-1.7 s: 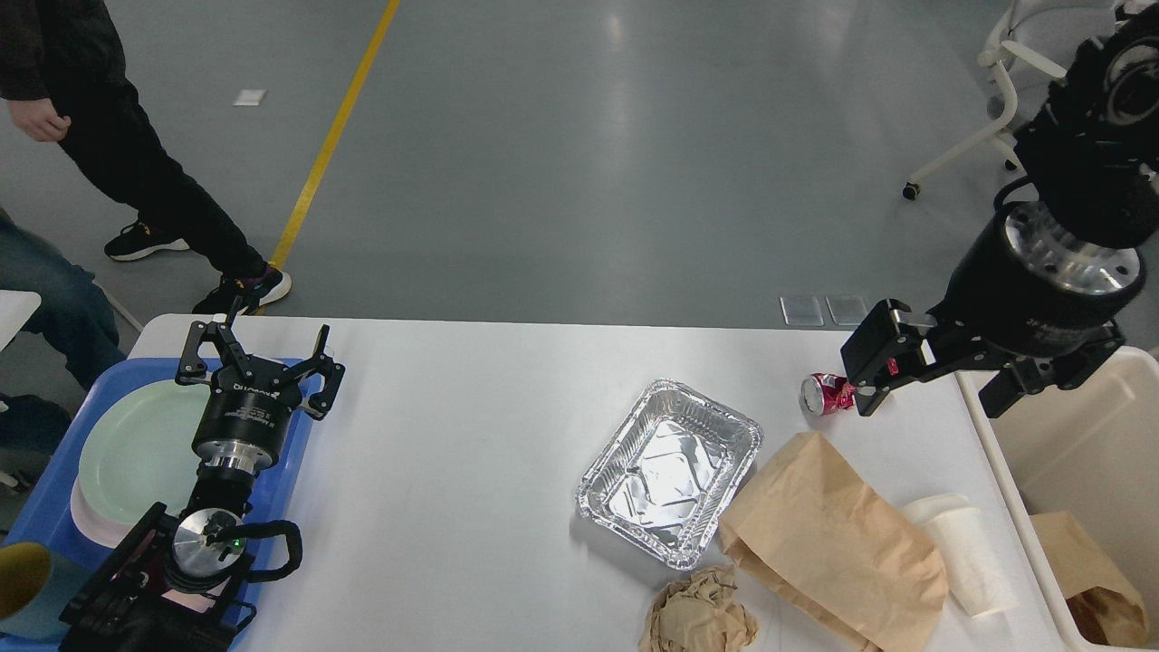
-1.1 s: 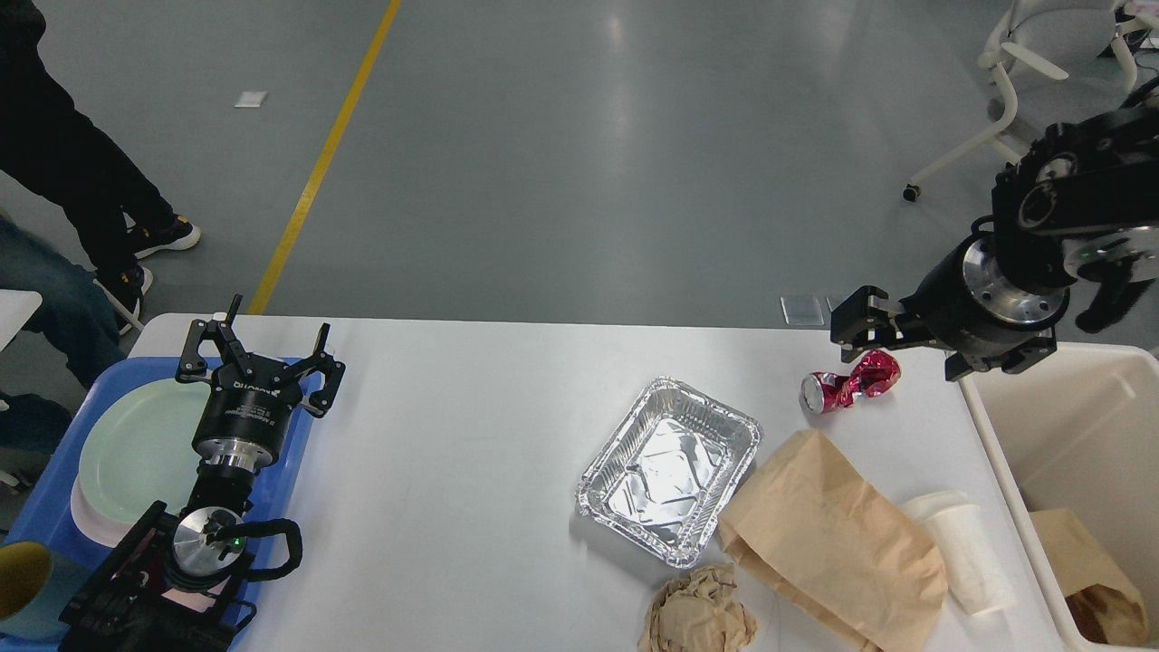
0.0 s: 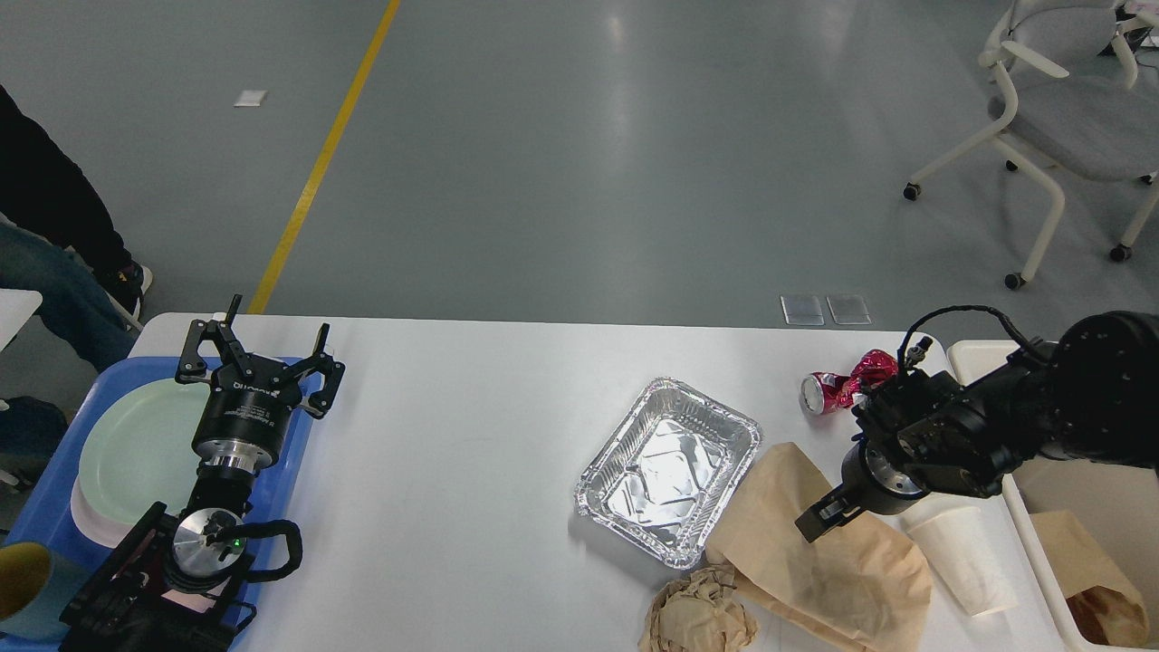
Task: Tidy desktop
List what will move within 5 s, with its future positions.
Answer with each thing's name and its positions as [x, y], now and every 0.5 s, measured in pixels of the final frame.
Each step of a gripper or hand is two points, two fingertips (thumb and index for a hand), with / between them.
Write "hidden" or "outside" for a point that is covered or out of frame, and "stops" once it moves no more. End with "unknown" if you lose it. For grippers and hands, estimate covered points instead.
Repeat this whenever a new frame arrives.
brown paper bag: [820, 552] [829, 559] [835, 557] [853, 502] [957, 428] [1079, 384] [1118, 427] [1108, 482] [1088, 508] [1056, 521] [1040, 516]
robot's right gripper: [806, 536]/[855, 505] [840, 538]/[840, 538] [855, 546]/[855, 546] [874, 499]/[874, 499] [1022, 417]/[1022, 417] [1139, 382]/[1139, 382] outside [1118, 516]/[1118, 516] [1086, 521]/outside [1113, 509]/outside [1021, 416]/[1110, 448]

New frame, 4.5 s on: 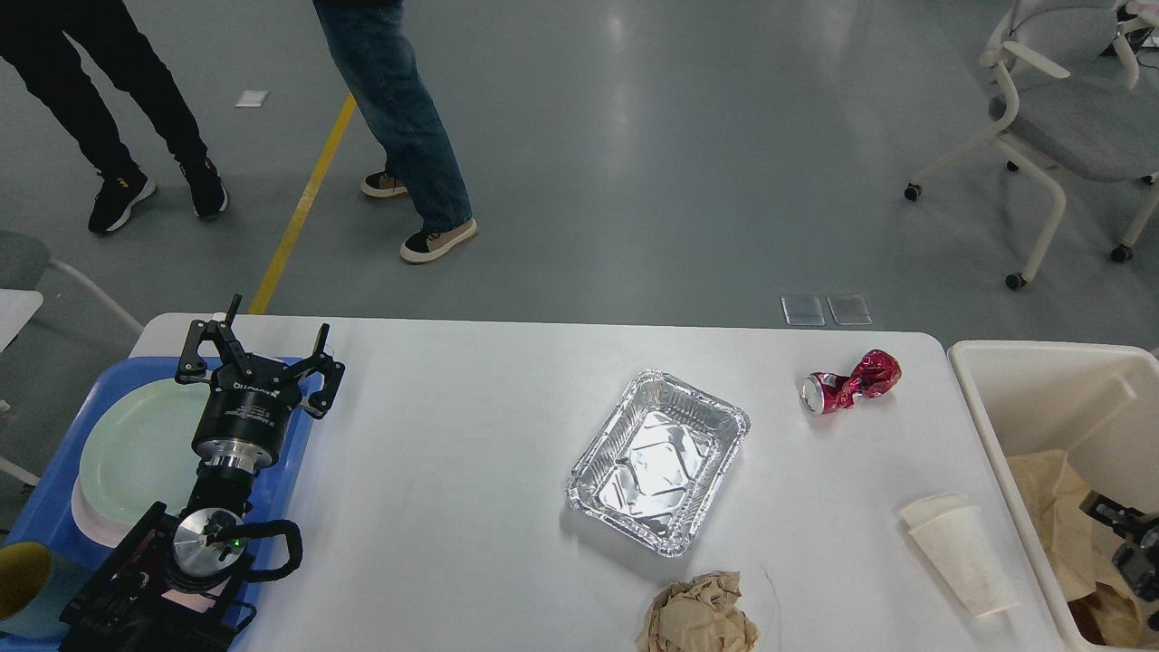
crumpled brown paper: [699, 619] [699, 619] [699, 619] [699, 619] [699, 619] [699, 619] [696, 623] [688, 634] [686, 638] [750, 598] [911, 433]
robot's right gripper: [1112, 509]/outside [1017, 414]/[1107, 445] [902, 417]/[1010, 416] [786, 445]/[887, 437] [739, 569]/[830, 565] [684, 597]/[769, 605] [658, 606]/[738, 620] [662, 641]/[710, 649] outside [754, 587]/[754, 587] [889, 406]/[889, 406]

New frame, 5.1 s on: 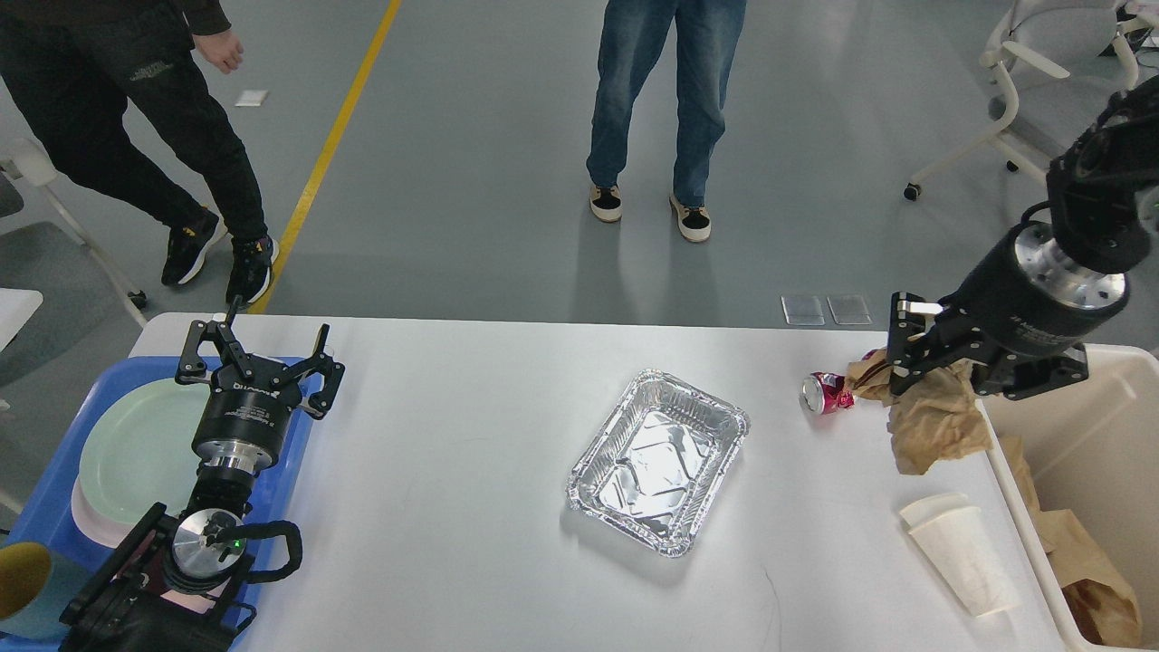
crumpled brown paper: [929, 413] [1048, 409] [1076, 481] [1104, 554] [1090, 544] hidden hidden hidden hidden hidden hidden
robot's right gripper: [914, 397]/[914, 397] [1053, 398]/[1053, 398] [1122, 460]/[1122, 460] [1106, 548]/[1135, 564] [1099, 510]/outside [1099, 462]/outside [926, 364]/[1016, 383] [837, 414]/[946, 419] [748, 388]/[842, 402] [689, 441]/[758, 466] [688, 477]/[708, 487]

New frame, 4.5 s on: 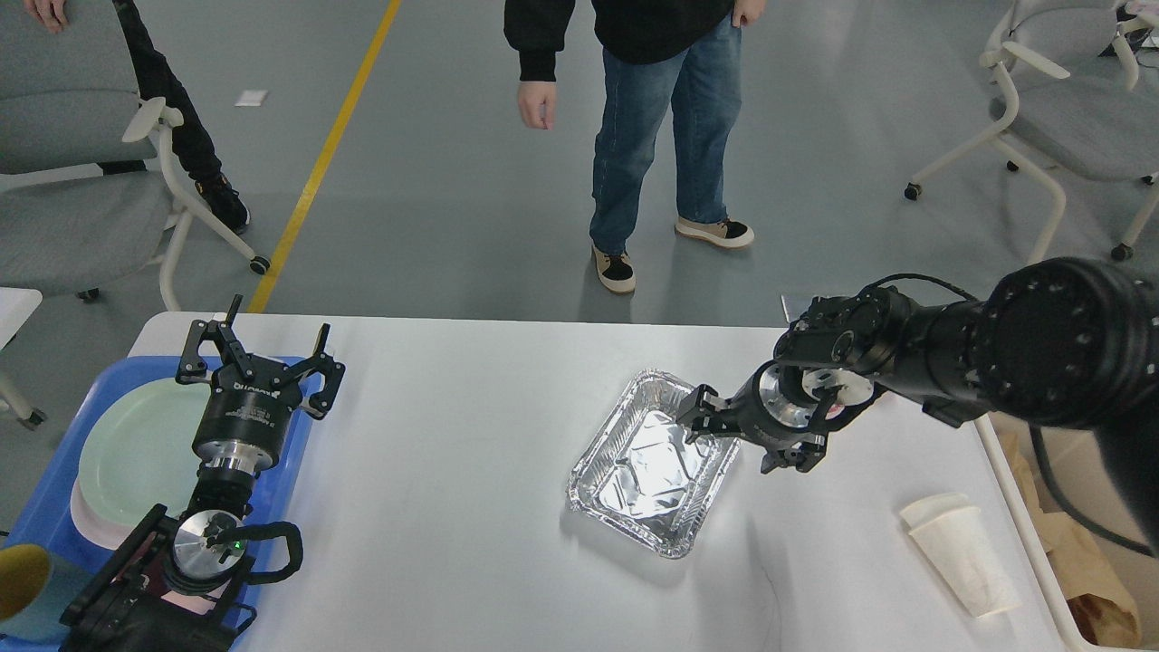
aluminium foil tray: [659, 464] [661, 459] [664, 455] [677, 454] [692, 450] [708, 447] [757, 389] [953, 307] [1142, 386] [1109, 508] [1101, 529]
robot's right gripper: [689, 441]/[758, 466] [689, 478]/[706, 487] [694, 494]/[694, 494] [697, 478]/[734, 504] [715, 494]/[715, 494] [737, 498]/[737, 498] [818, 421]/[818, 421] [1009, 350]/[1009, 350] outside outside [1122, 555]/outside

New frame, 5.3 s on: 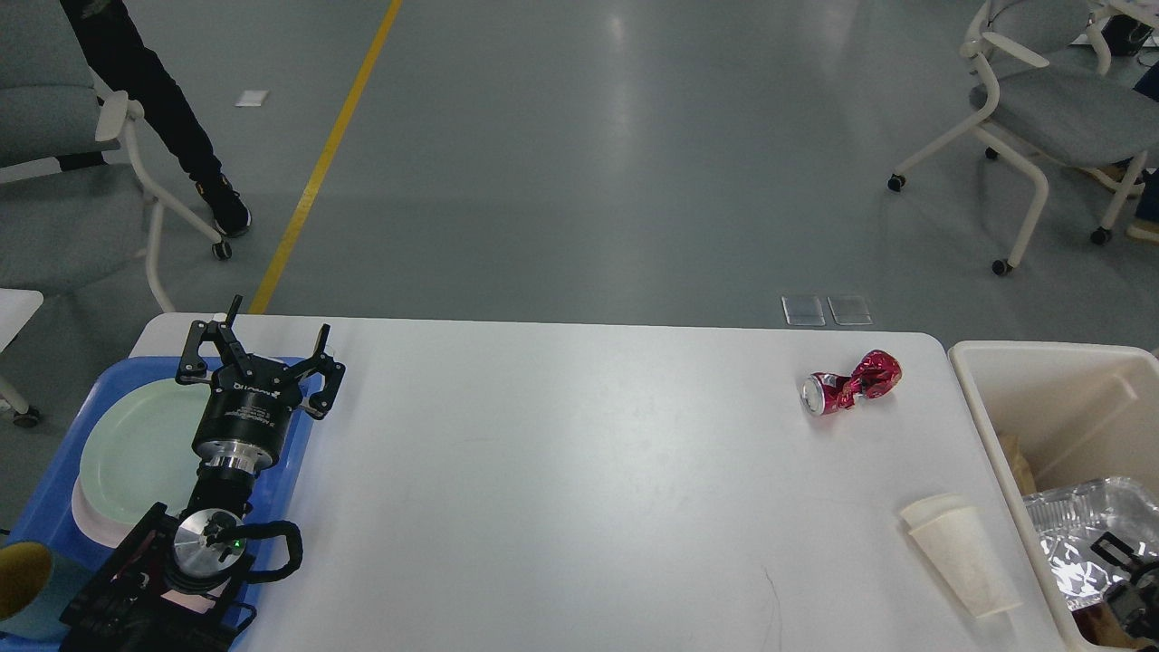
white paper cup: [962, 552] [962, 552] [962, 552] [962, 552] [962, 552] [962, 552] [958, 551] [945, 549] [922, 546] [916, 538] [956, 513]
robot's right gripper: [1115, 549]/outside [1151, 512]/outside [1028, 401]/[1122, 425] [908, 414]/[1018, 407] [935, 429]/[1036, 429] [982, 487]/[1063, 486] [957, 541]/[1024, 534] [901, 545]/[963, 538] [873, 543]/[925, 539] [886, 526]/[886, 526] [926, 478]/[926, 478]

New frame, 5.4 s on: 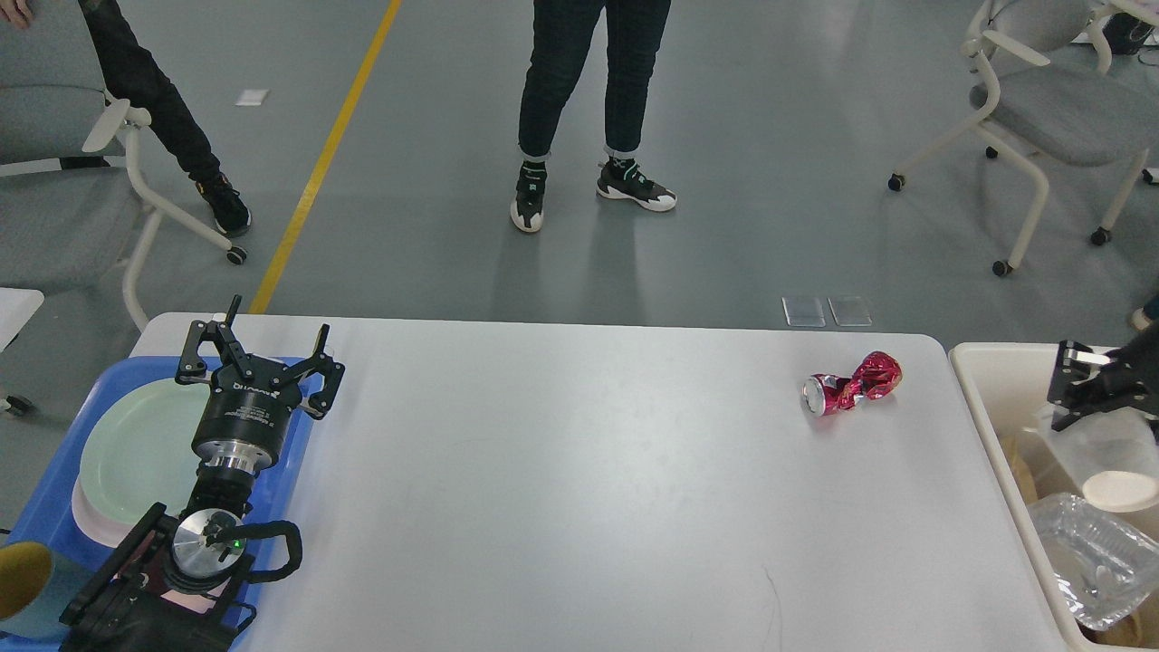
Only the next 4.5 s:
white paper cup: [1105, 453] [1132, 440] hidden hidden [1118, 553] [1093, 554] [1080, 550] stops
crushed red can: [851, 382] [851, 382] [851, 382] [851, 382] [851, 382] [851, 382] [854, 385] [872, 409] [890, 433] [902, 449]
human hand: outside outside outside outside [483, 139]/[487, 181] [710, 233]/[706, 280] [861, 301]/[856, 352] [923, 307]/[916, 343] [984, 312]/[977, 333] [1007, 312]/[998, 324]
robot's right gripper: [1082, 434]/[1082, 434] [1138, 415]/[1138, 415] outside [1157, 530]/[1157, 530] [1105, 516]/outside [1105, 522]/outside [1101, 532]/outside [1093, 520]/outside [1075, 465]/outside [965, 390]/[1070, 386]

